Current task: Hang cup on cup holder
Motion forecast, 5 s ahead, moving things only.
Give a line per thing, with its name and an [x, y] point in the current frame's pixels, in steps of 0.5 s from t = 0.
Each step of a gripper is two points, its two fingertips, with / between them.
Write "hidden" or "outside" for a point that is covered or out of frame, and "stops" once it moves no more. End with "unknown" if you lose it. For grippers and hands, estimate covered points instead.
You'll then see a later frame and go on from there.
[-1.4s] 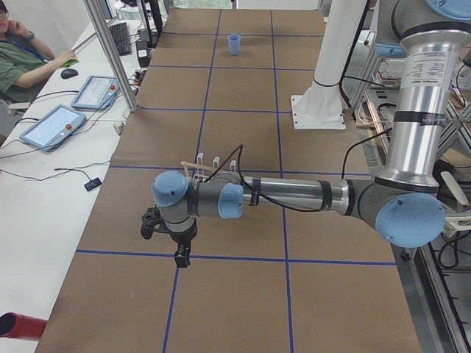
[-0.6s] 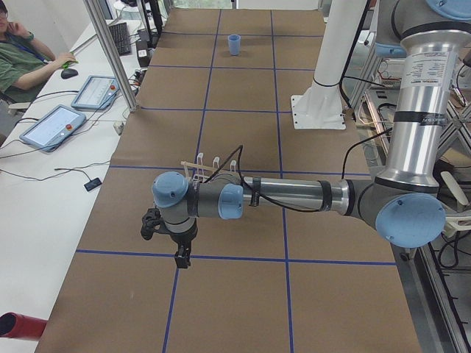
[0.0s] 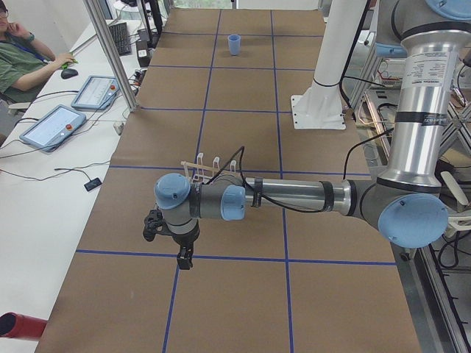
robot's left gripper: [189, 266]/[195, 239] [187, 263]/[193, 237] [181, 253]/[189, 228] [174, 248]/[184, 223] [173, 247]/[184, 222] [173, 246]/[183, 222] [173, 246]/[183, 222] [173, 246]/[183, 222] [173, 246]/[183, 222] [172, 243]/[183, 219] [175, 211]/[186, 189]
robot's right gripper: [235, 6]/outside [234, 6]/outside [231, 10]/[232, 3] [227, 16]/[227, 11] [230, 27]/[228, 23] [234, 37]/[231, 32] [235, 41]/[232, 37] [237, 44]/[234, 40] [235, 44]/[234, 42] [232, 42]/[231, 42] [224, 48]/[224, 48]

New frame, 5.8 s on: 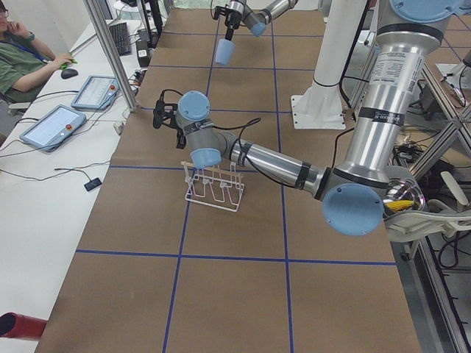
light blue cup: [224, 51] [231, 44] [237, 37] [243, 30] [246, 27] [247, 25] [248, 24] [247, 28] [227, 40] [212, 66] [197, 92]
robot's left gripper: [183, 133]/[186, 110] [204, 94]/[201, 70] [225, 64]/[220, 42] [239, 52]/[234, 32] [241, 51]/[236, 31] [243, 49]/[237, 29] [246, 42]/[242, 28] [247, 46]/[244, 31] [225, 52]/[222, 37] [200, 79]/[199, 63] [189, 107]/[191, 92]
robot's right gripper: [228, 54]/[228, 55] [238, 51]/[238, 51] [242, 45]/[242, 46] [244, 42]/[243, 43] [246, 39]/[246, 40] [247, 40]/[247, 41] [248, 35]/[247, 43] [244, 29]/[242, 45] [221, 26]/[220, 37] [210, 25]/[211, 29] [210, 25]/[211, 23]

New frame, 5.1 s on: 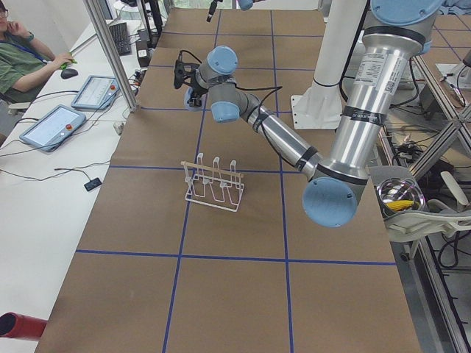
light blue cup: [193, 99] [193, 115] [194, 131] [195, 144] [196, 148] [198, 151] [200, 159] stops
robot's left gripper: [189, 112]/[191, 98] [189, 128]/[192, 115] [187, 139]/[190, 126] [187, 144]/[190, 131] [188, 148]/[190, 136] [190, 151]/[193, 140] [191, 156]/[194, 142] [190, 155]/[194, 137] [179, 177]/[184, 157] [169, 231]/[178, 207] [178, 262]/[186, 236]
robot's right gripper: [212, 23]/[211, 21] [219, 23]/[219, 18] [224, 23]/[224, 17] [225, 23]/[225, 17] [225, 23]/[225, 17] [225, 23]/[225, 17] [225, 23]/[225, 17] [224, 23]/[224, 16] [224, 22]/[225, 15] [229, 15]/[231, 9] [237, 10]/[238, 5]

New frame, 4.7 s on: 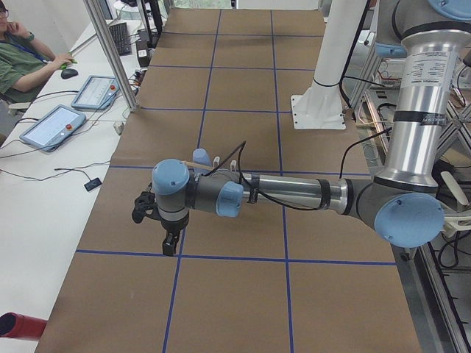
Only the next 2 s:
robot's left gripper: [172, 249]/[181, 224] [181, 266]/[188, 239] [182, 265]/[189, 239] [184, 257]/[191, 231] [187, 251]/[193, 225]

